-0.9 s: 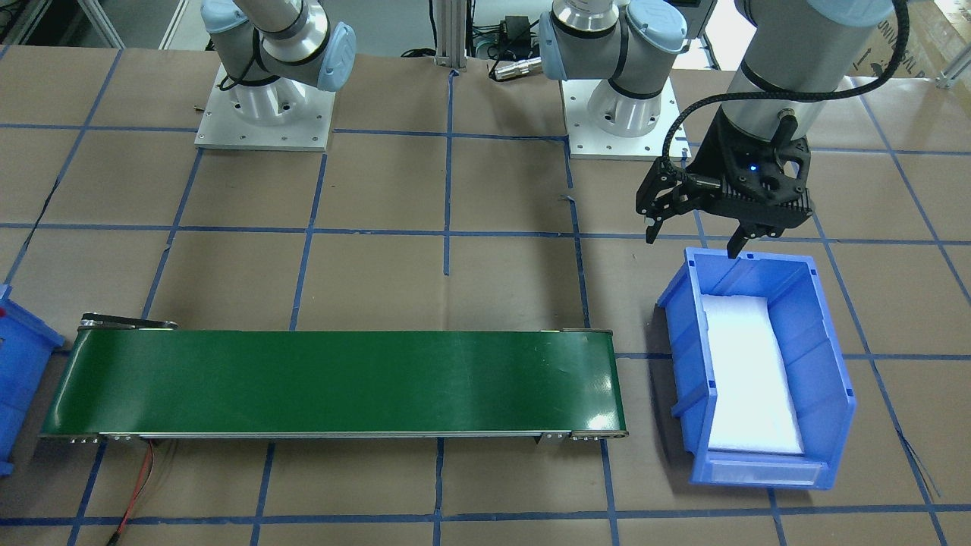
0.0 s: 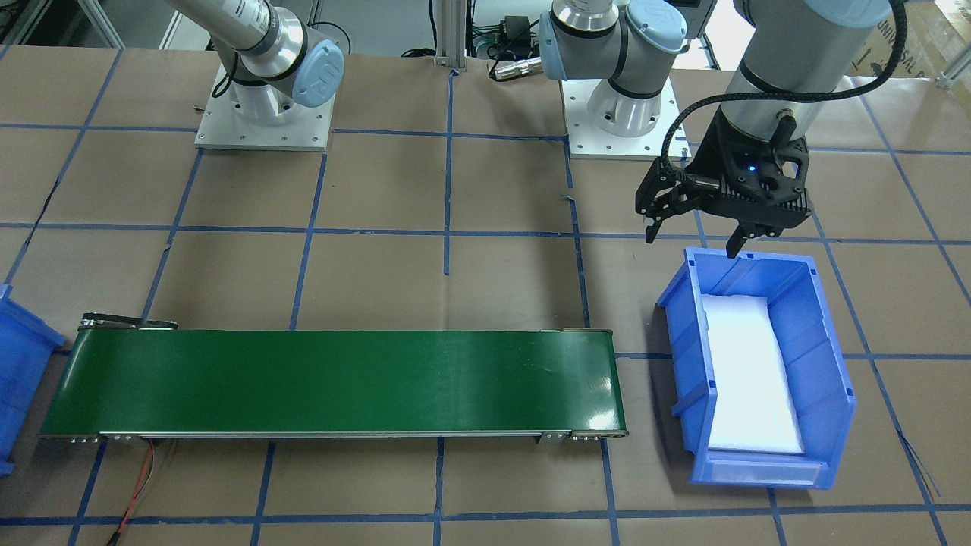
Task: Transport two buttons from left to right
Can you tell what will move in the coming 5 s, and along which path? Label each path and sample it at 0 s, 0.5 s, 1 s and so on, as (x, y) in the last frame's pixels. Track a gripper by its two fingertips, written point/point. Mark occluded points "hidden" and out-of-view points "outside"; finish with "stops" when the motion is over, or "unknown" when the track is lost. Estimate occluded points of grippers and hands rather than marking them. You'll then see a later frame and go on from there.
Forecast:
robot's right gripper: outside outside outside outside outside outside outside (93, 189)/outside (203, 167)/(117, 191) (217, 176)/(137, 181) (217, 178)/(137, 181)

